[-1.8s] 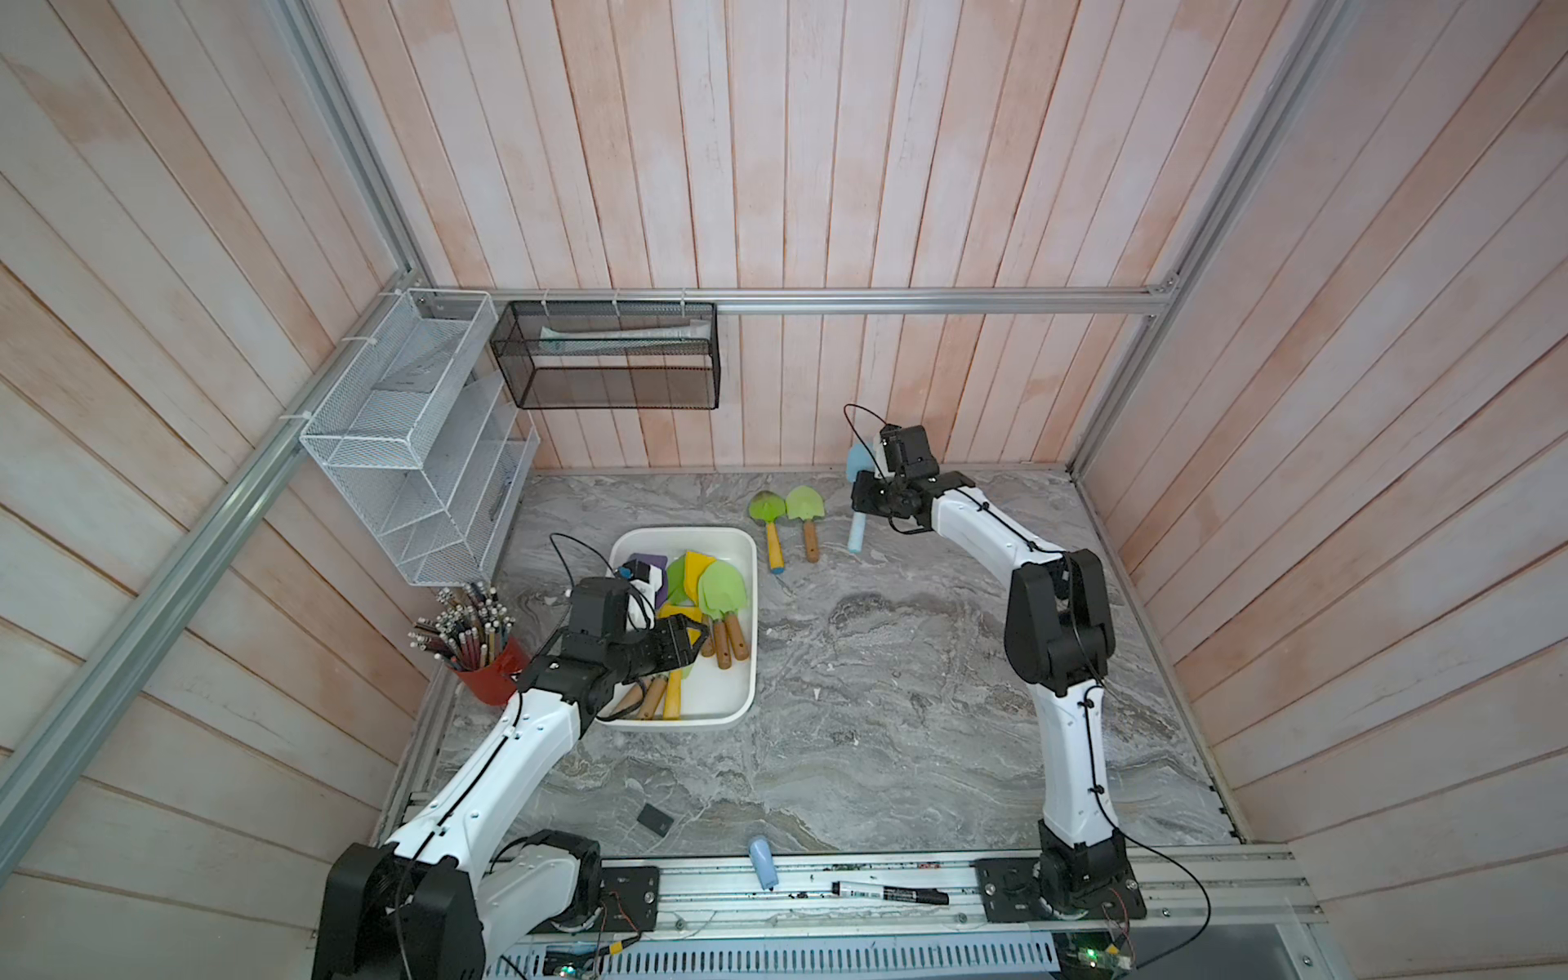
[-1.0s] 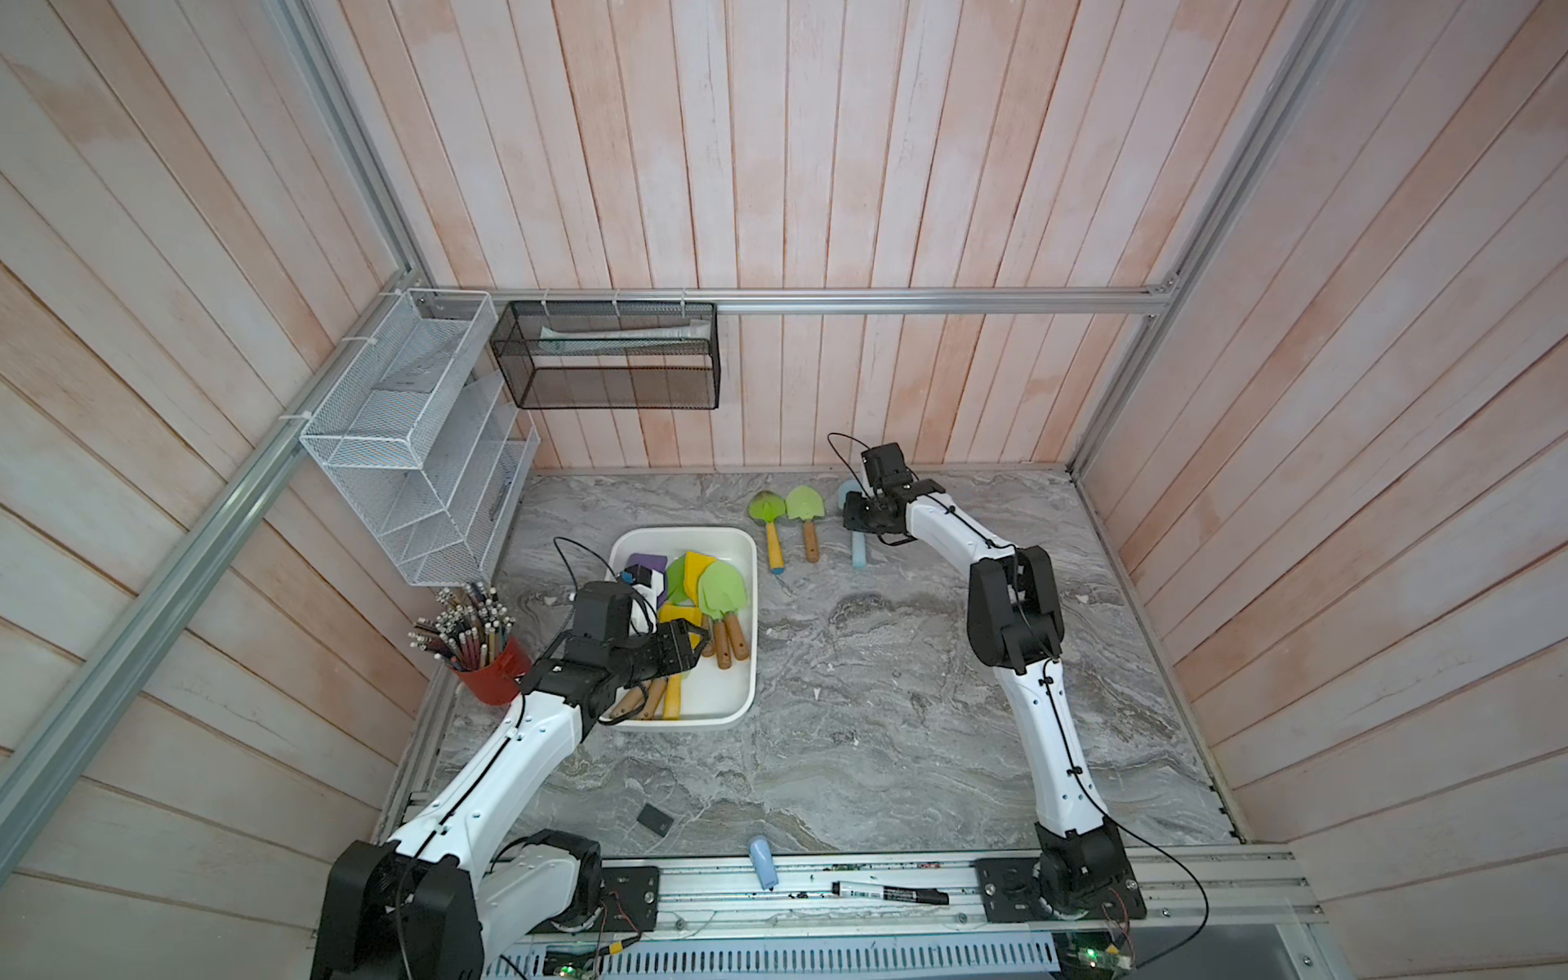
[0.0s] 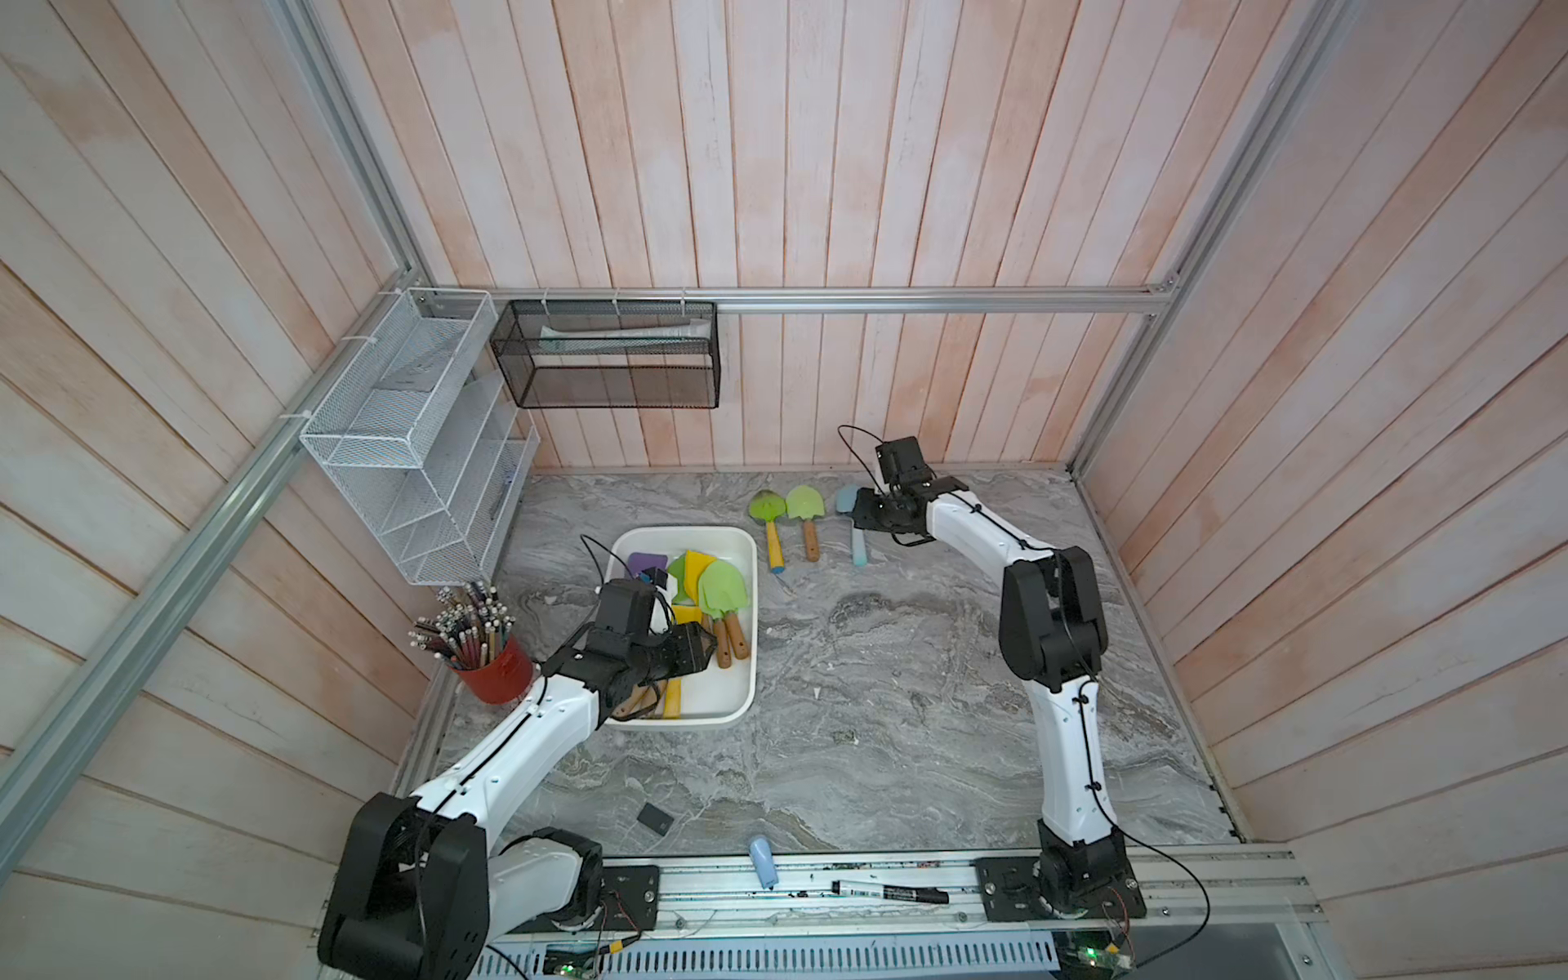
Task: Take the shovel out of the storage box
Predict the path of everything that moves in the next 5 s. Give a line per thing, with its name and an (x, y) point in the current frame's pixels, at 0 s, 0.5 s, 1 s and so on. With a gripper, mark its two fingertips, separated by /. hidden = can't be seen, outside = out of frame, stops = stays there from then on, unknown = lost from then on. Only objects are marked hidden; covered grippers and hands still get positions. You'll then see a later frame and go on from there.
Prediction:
yellow shovel with blue handle tip: (676, 657) (677, 657) (679, 657) (681, 654) (683, 652) (689, 623) (693, 600) (696, 593) (706, 575) (710, 569) (742, 553)
robot's left gripper: (690, 648)/(716, 643) (672, 647)/(697, 642) (664, 688)/(692, 684) (668, 699)/(694, 695) (677, 694)/(691, 692) (688, 660)/(702, 658) (697, 634)/(708, 630) (705, 629)/(710, 624) (716, 612)/(719, 607) (720, 604)/(722, 600) (721, 600)/(727, 589)
robot's right gripper: (853, 514)/(875, 517) (875, 530)/(899, 534) (869, 576)/(893, 578) (870, 579)/(893, 582) (870, 580)/(894, 583) (871, 567)/(894, 570) (798, 593)/(817, 595) (742, 589)/(750, 596) (722, 585)/(724, 593) (703, 572)/(701, 578) (723, 562)/(722, 566)

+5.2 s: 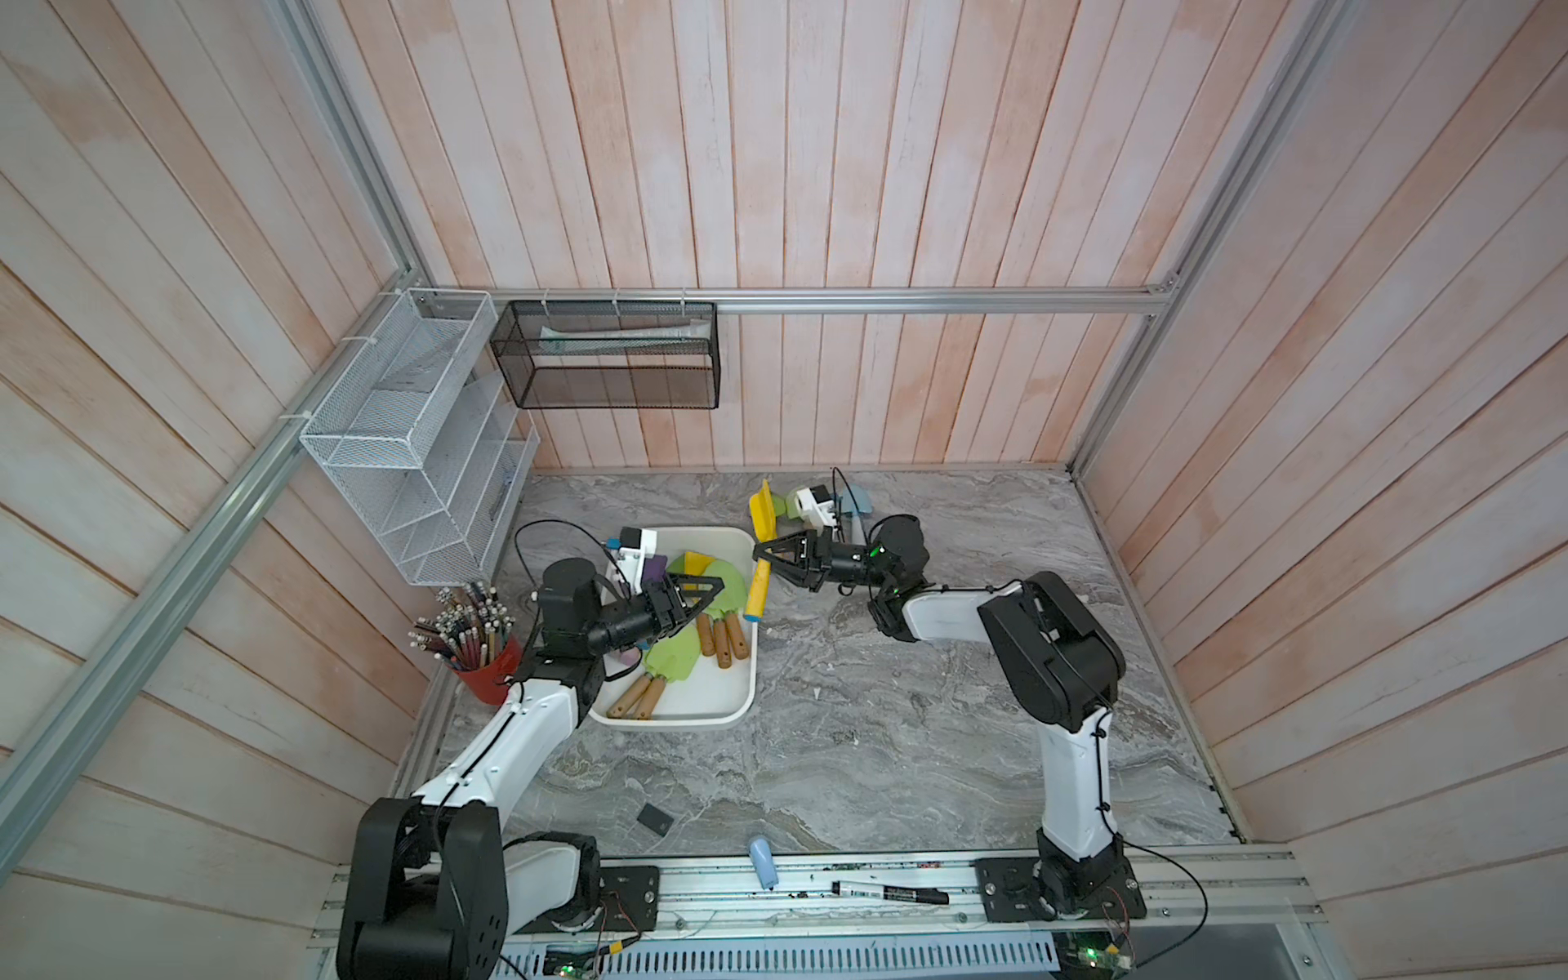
yellow shovel with blue handle tip: (762, 544) (838, 507) (882, 495) (899, 502) (894, 513) stops
robot's left gripper: (712, 594)/(722, 584) (643, 624)/(667, 612) (644, 663)/(670, 652) (642, 682)/(668, 669) (645, 689)/(671, 676) (654, 687)/(678, 675) (653, 687)/(678, 675) (637, 687)/(664, 675) (658, 696)/(685, 686) (675, 697)/(696, 693) (681, 693)/(694, 691)
robot's right gripper: (755, 550)/(754, 555) (829, 510)/(833, 514) (876, 500)/(884, 502) (896, 506)/(905, 508) (891, 514)/(900, 516) (891, 514)/(900, 515) (888, 518)/(902, 520) (892, 517)/(917, 520) (899, 499)/(925, 503) stops

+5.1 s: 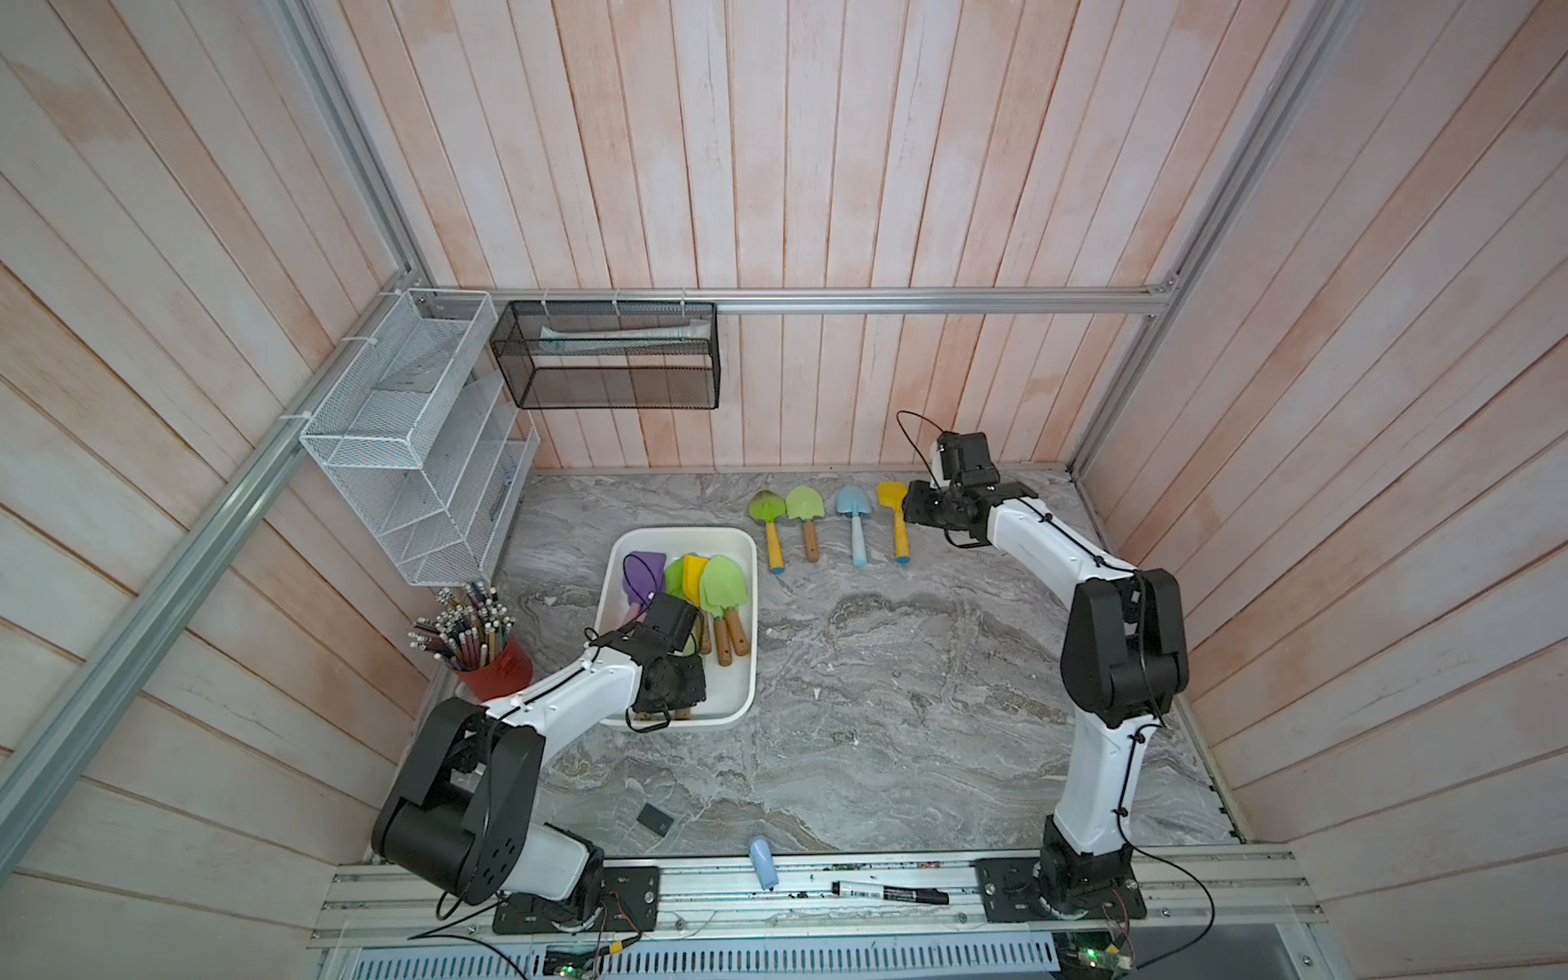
light green shovel with wooden handle: hidden hidden (686, 595) (691, 581) (699, 558) (703, 552) stops
robot's left gripper: (679, 694)/(692, 692) (673, 680)/(686, 678) (680, 645)/(692, 641) (695, 604)/(701, 598) (707, 583)/(710, 578) (711, 579)/(712, 574) stops
robot's right gripper: (903, 503)/(929, 508) (905, 500)/(931, 505) (876, 501)/(901, 505) (804, 530)/(816, 537) (741, 557)/(745, 565) (720, 559)/(719, 568) (707, 563)/(704, 571) stops

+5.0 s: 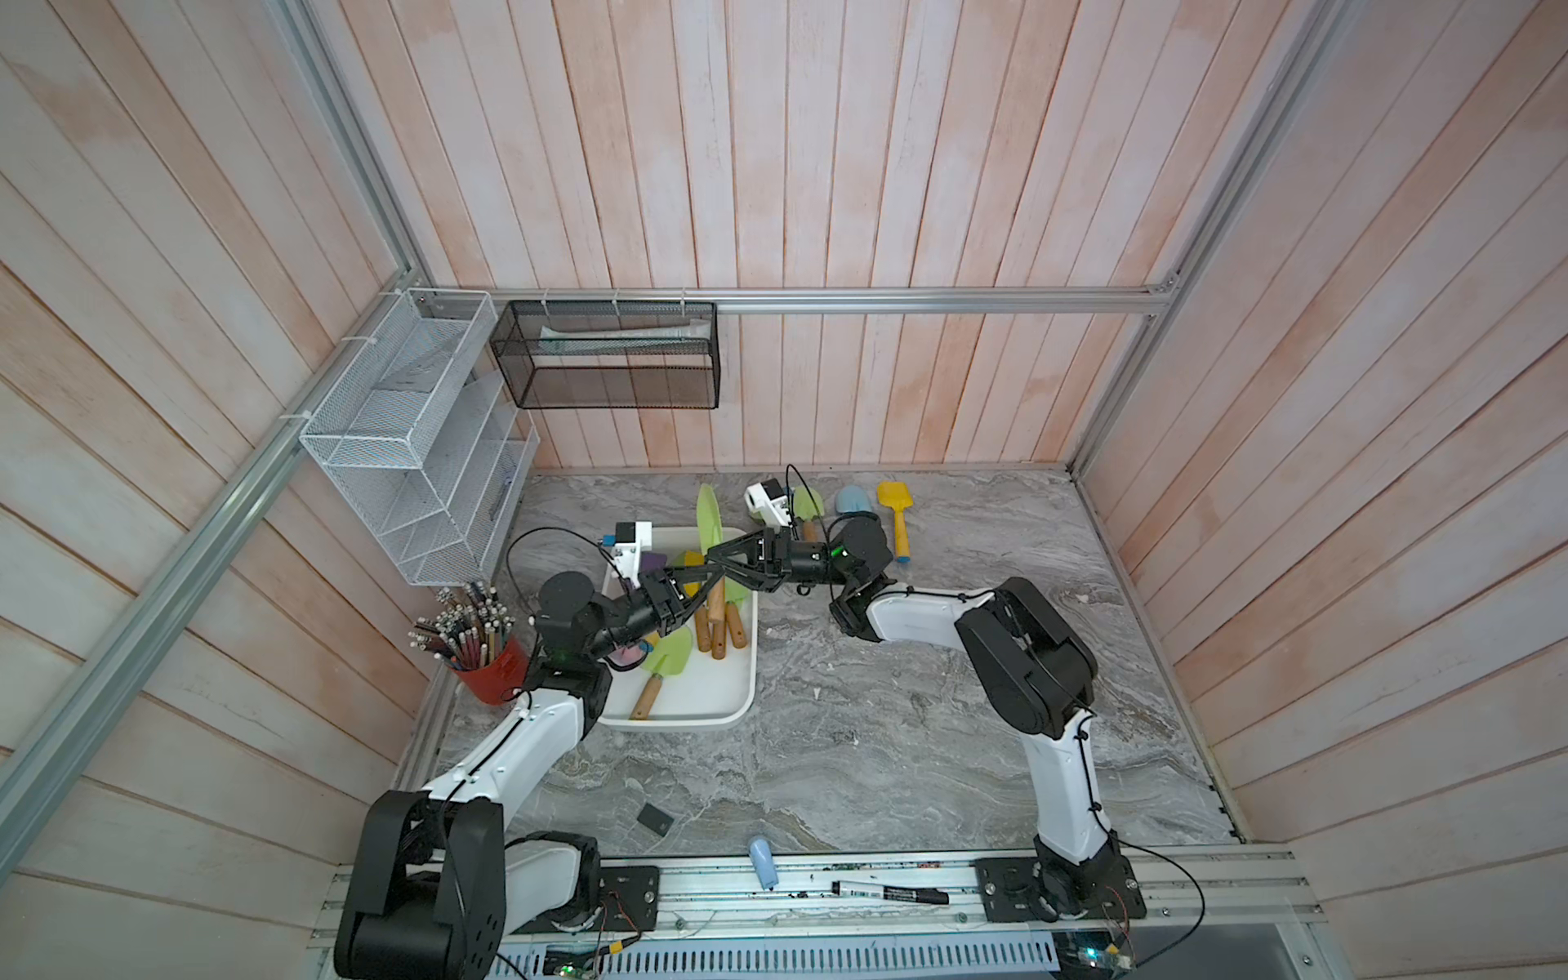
light green shovel with wooden handle: (713, 549) (711, 548) (721, 543) (786, 521) (870, 513) (941, 508) stops
robot's left gripper: (721, 576)/(722, 571) (720, 576)/(722, 571) (723, 586)/(727, 577) (690, 591)/(705, 579) (661, 635)/(685, 622) (642, 650)/(669, 637) (640, 658)/(666, 644) (638, 665)/(665, 651) (633, 675)/(660, 660) (647, 697)/(676, 686) (680, 690)/(708, 684)
robot's right gripper: (709, 553)/(706, 560) (709, 553)/(707, 559) (712, 546)/(711, 551) (787, 510)/(788, 516) (875, 488)/(883, 492) (944, 514)/(955, 517) (940, 511)/(951, 512) (936, 510)/(947, 511) (932, 512)/(957, 515) (946, 469)/(974, 475) (936, 499)/(964, 504)

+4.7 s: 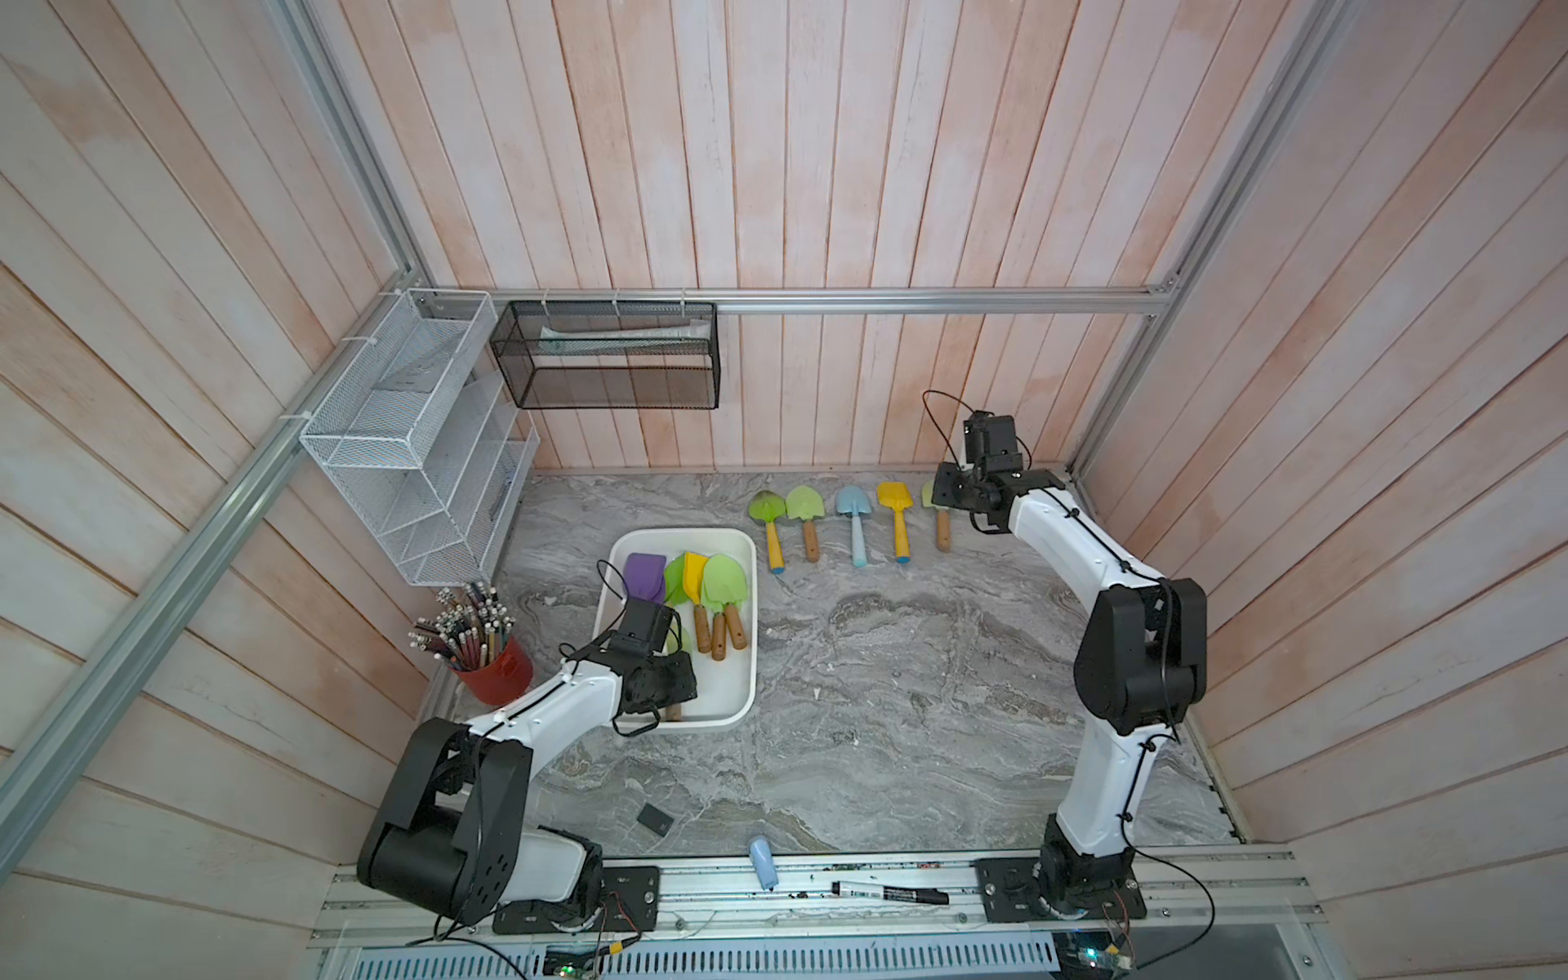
light green shovel with wooden handle: (671, 666) (683, 666) (683, 666) (688, 659) (682, 619) (680, 583) (680, 552) (679, 537) stops
robot's left gripper: (668, 690)/(695, 682) (681, 694)/(706, 688) (696, 695)/(709, 691) (688, 687)/(699, 684) (685, 648)/(695, 643) (685, 617)/(690, 611) (687, 573)/(689, 568) stops
robot's right gripper: (938, 483)/(966, 488) (936, 496)/(963, 501) (936, 498)/(963, 503) (939, 496)/(966, 501) (903, 496)/(930, 501) (814, 541)/(830, 547) (743, 576)/(745, 581) (710, 591)/(705, 596) (693, 593)/(687, 600) (684, 599)/(679, 606) (680, 599)/(677, 604)

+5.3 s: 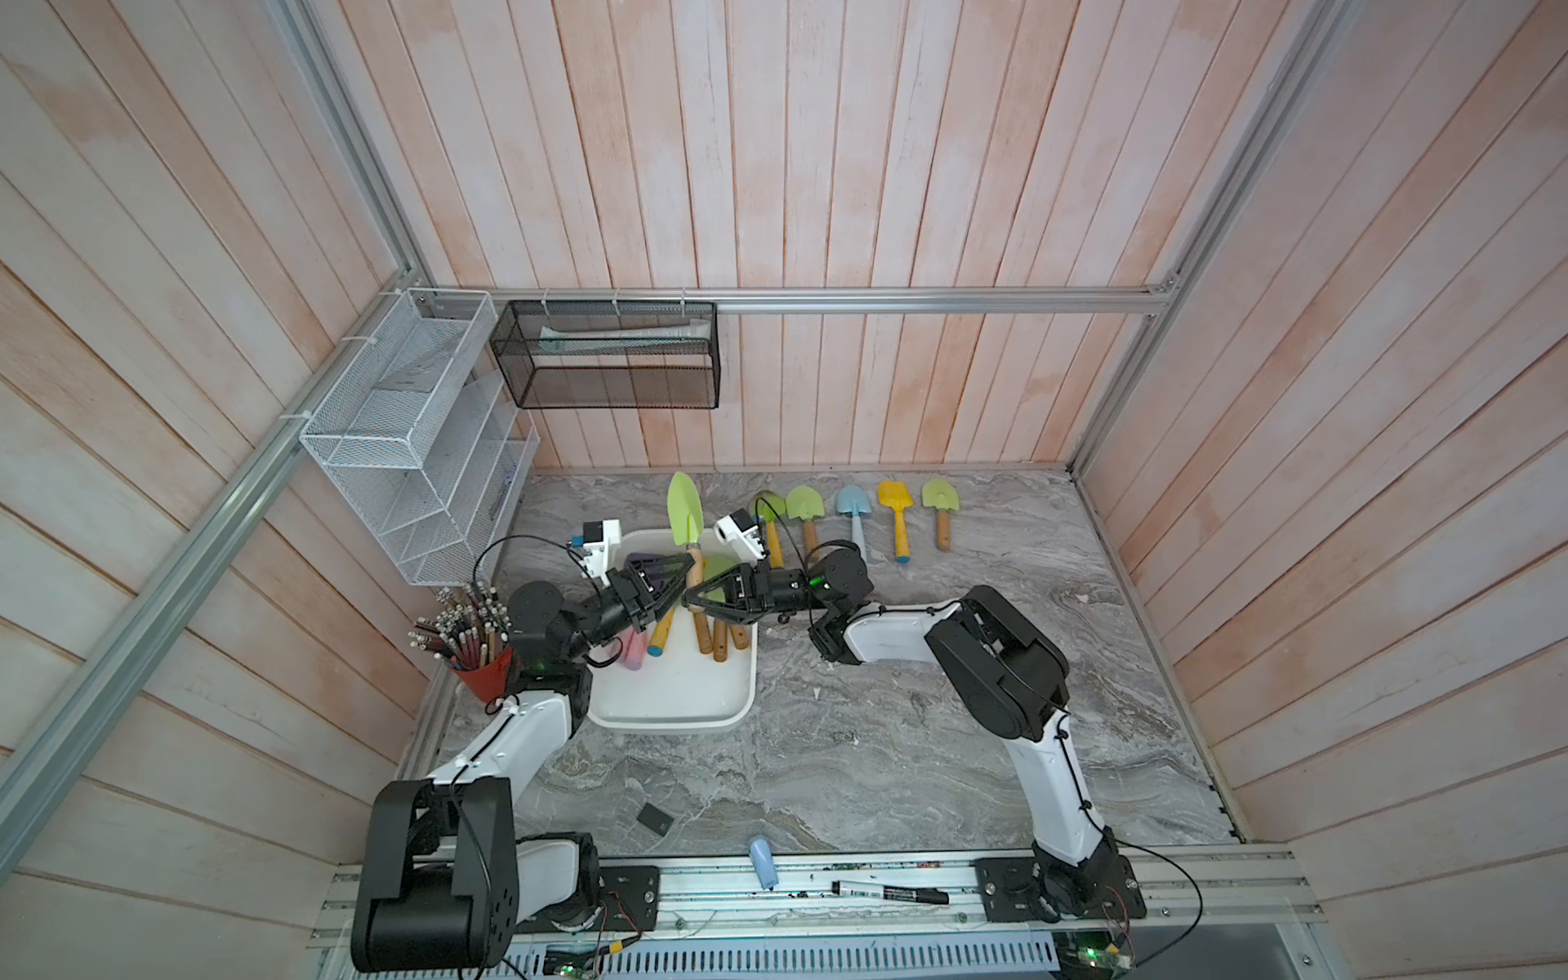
light green shovel with wooden handle: (689, 534) (781, 500) (896, 509) (966, 509) (981, 514) (985, 515) (985, 517) (983, 519) (983, 519) (983, 519) hidden
robot's left gripper: (691, 570)/(691, 559) (677, 575)/(685, 562) (675, 603)/(688, 590) (674, 609)/(689, 596) (675, 618)/(689, 606) (675, 626)/(690, 613) (676, 628)/(690, 616) (676, 628)/(690, 615) (685, 633)/(704, 622) (707, 608)/(725, 603) (731, 609)/(749, 606)
robot's right gripper: (686, 597)/(683, 602) (767, 547)/(768, 551) (870, 544)/(879, 548) (962, 547)/(974, 551) (974, 556)/(987, 559) (980, 550)/(993, 552) (979, 548)/(992, 550) (977, 546)/(992, 549) (983, 536)/(1008, 542) (927, 532)/(953, 537) (932, 545)/(958, 550)

